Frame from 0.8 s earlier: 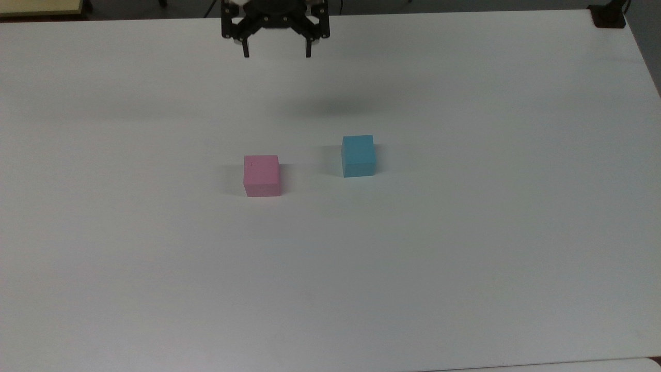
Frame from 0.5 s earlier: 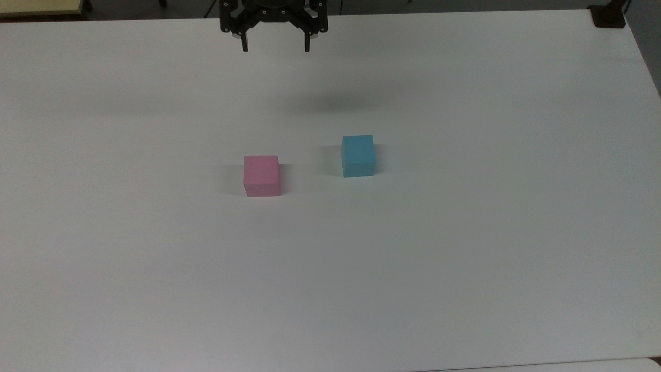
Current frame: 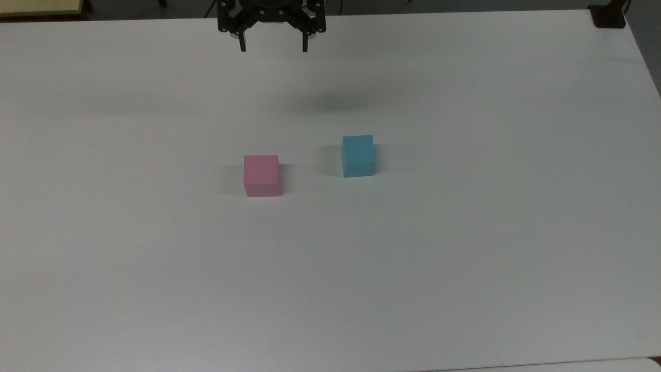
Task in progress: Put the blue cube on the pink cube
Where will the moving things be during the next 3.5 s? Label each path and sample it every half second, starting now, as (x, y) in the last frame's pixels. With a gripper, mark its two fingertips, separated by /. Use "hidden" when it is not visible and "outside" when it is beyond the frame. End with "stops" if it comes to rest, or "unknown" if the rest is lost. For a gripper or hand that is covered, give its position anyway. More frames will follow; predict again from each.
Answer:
blue cube: (358, 156) (358, 156) (358, 156) (358, 157) (358, 156) (357, 156) (317, 156) (253, 156)
gripper: (246, 48)/(301, 48) (287, 82)/(338, 81) (321, 137)/(366, 138) (323, 145)/(367, 145) (327, 141)/(371, 141) (339, 149)/(374, 149) (318, 145)/(345, 143) (232, 148)/(262, 147)

